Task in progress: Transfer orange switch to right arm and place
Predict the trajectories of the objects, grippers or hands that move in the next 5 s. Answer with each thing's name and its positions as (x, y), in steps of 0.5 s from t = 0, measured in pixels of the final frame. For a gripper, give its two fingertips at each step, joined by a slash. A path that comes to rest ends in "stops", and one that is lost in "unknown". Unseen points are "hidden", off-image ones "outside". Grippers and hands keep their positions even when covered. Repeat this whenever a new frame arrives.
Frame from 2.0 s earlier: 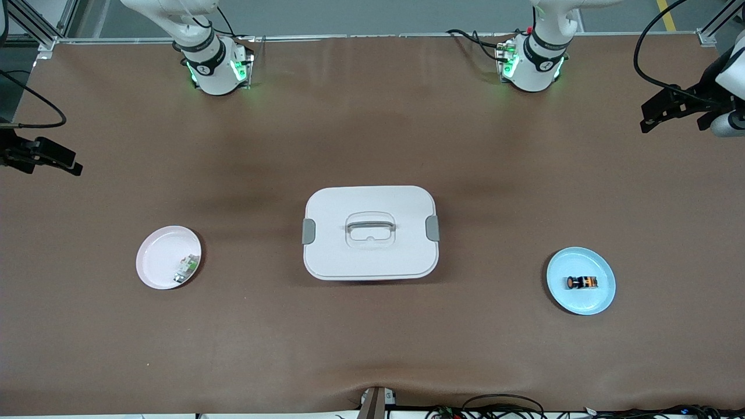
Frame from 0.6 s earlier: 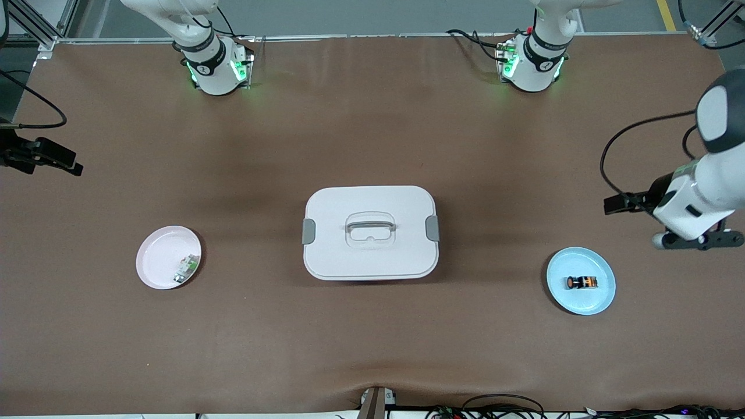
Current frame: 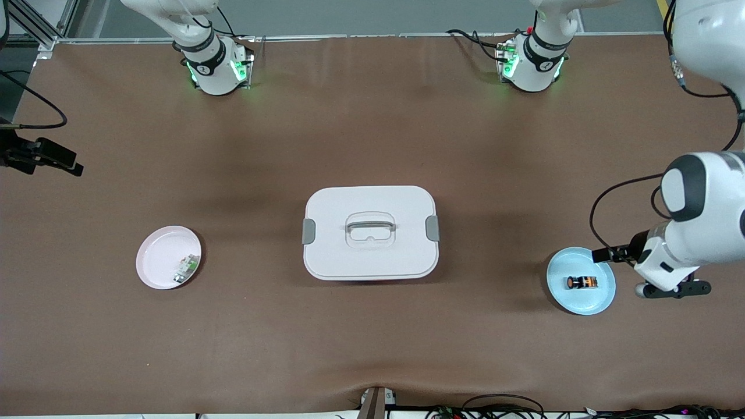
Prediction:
orange and black switch: (582, 282) (582, 282) (582, 282) (582, 282) (582, 282) (582, 282) (582, 282) (578, 285) (564, 285) (538, 273) (514, 242)
robot's left gripper: (596, 259)/(632, 256) (580, 277)/(613, 275) (572, 284)/(604, 283) (568, 287)/(600, 287) (565, 282)/(595, 281) (568, 281)/(593, 281) (570, 282)/(594, 282) (569, 289)/(593, 288) (550, 288)/(572, 284) (529, 275)/(550, 266) (507, 244)/(528, 230)
robot's right gripper: (35, 170)/(80, 172) (35, 170)/(80, 172) (36, 170)/(80, 172) (36, 170)/(80, 172) (36, 170)/(80, 172) (36, 170)/(80, 172) (36, 170)/(80, 172) (36, 170)/(80, 172) (36, 170)/(80, 172) (47, 173)/(89, 173) (107, 180)/(141, 177)

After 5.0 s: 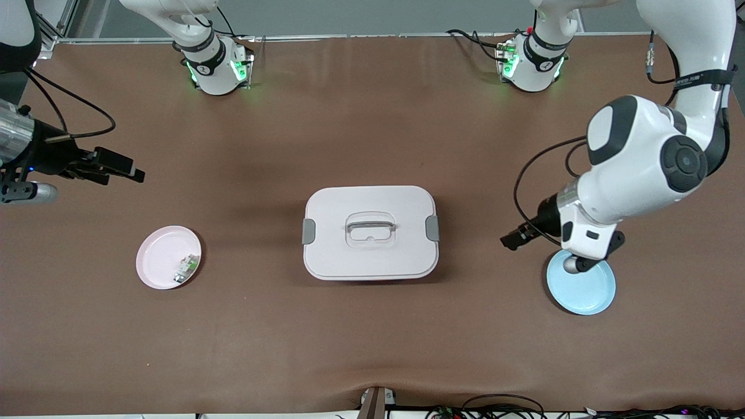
orange and black switch: (513, 241) (474, 217) (439, 193) (407, 170) (384, 152) (375, 143) stops
robot's left gripper: (505, 242)/(526, 228) (466, 219)/(486, 200) (430, 195)/(446, 173) (395, 172)/(407, 146) (373, 169)/(383, 142) (363, 162)/(373, 135) (360, 161)/(370, 133) stops
robot's right gripper: (109, 180)/(142, 178) (165, 180)/(194, 179) (201, 170)/(223, 167) (252, 163)/(274, 162) (282, 150)/(303, 152) (307, 147)/(328, 151) (327, 135)/(347, 140) (341, 130)/(363, 133) (348, 138)/(370, 142) (352, 143)/(374, 147) (365, 147)/(380, 149)

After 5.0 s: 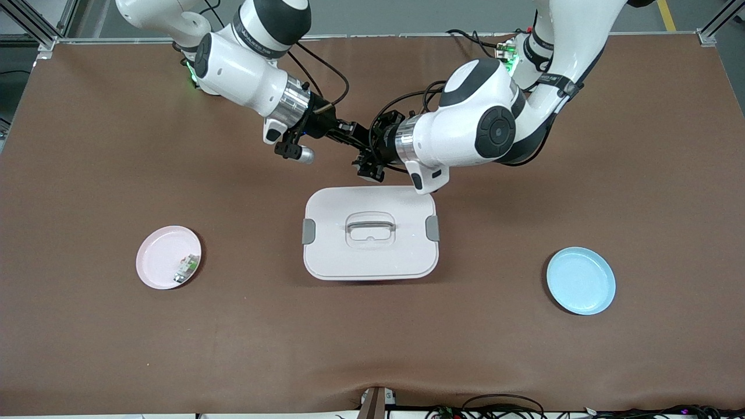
orange and black switch: (370, 141) (370, 141) (370, 142) (368, 148) (356, 161) (329, 168) (270, 179) (197, 196) (151, 210) (131, 233) (130, 250)
robot's left gripper: (356, 162)/(366, 135) (356, 163)/(366, 135) (356, 163)/(366, 135) (357, 170)/(370, 134) (367, 183)/(378, 144) (388, 198)/(396, 158) (409, 213)/(415, 172) (423, 220)/(433, 182) (460, 221)/(475, 185) (533, 223)/(553, 192) (576, 232)/(608, 209)
robot's right gripper: (365, 147)/(380, 149) (368, 148)/(379, 150) (368, 148)/(379, 150) (367, 150)/(377, 152) (359, 154)/(369, 156) (334, 162)/(346, 161) (269, 171)/(283, 168) (191, 195)/(207, 187) (141, 212)/(155, 200) (116, 245)/(128, 231) (116, 257)/(124, 243)

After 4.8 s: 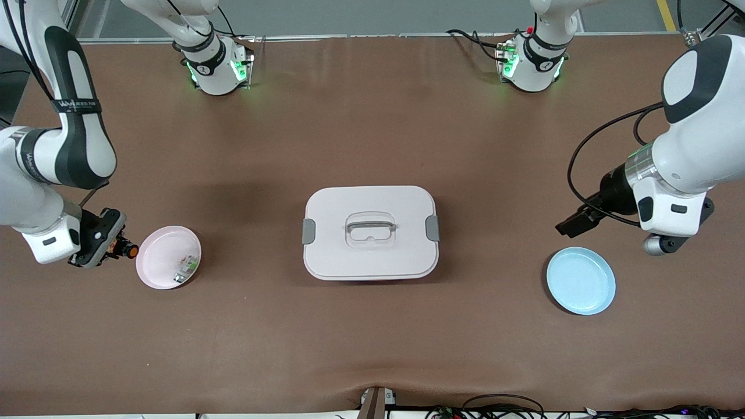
orange and black switch: (126, 248) (136, 254) (149, 254) (153, 255) (157, 255) stops
robot's left gripper: (559, 229)/(587, 203) (612, 234)/(648, 217) (624, 230)/(664, 219) (673, 209)/(723, 201) (669, 162)/(723, 154) (659, 135)/(712, 127) (654, 134)/(706, 127) (647, 125)/(700, 119) (647, 124)/(700, 118) (644, 124)/(696, 120) (638, 126)/(689, 122)
robot's right gripper: (115, 256)/(124, 242) (125, 262)/(132, 248) (140, 262)/(146, 248) (146, 264)/(150, 250) (148, 264)/(153, 251) (153, 263)/(157, 250) (155, 263)/(159, 250) (148, 273)/(157, 246) (141, 274)/(153, 244) (133, 270)/(154, 244) (130, 265)/(161, 251)

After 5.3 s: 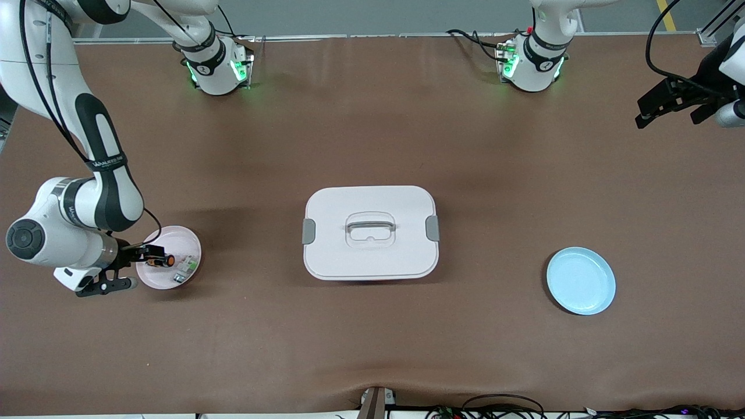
robot's right gripper: (129, 263)/(160, 257) (109, 269)/(141, 275) (70, 274)/(106, 280) (50, 240)/(90, 246) (50, 202)/(91, 207) (51, 192)/(92, 197) (29, 191)/(74, 195) stops

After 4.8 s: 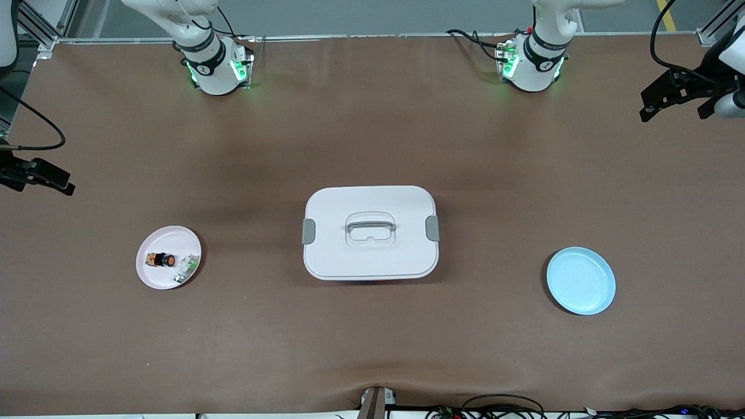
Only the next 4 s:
robot's right gripper: (25, 187)/(70, 191) (30, 192)/(75, 196) (17, 192)/(64, 196) (13, 178)/(60, 183) (13, 178)/(60, 182) (13, 178)/(60, 182) (13, 178)/(60, 183) (20, 180)/(68, 183) (22, 181)/(69, 185)

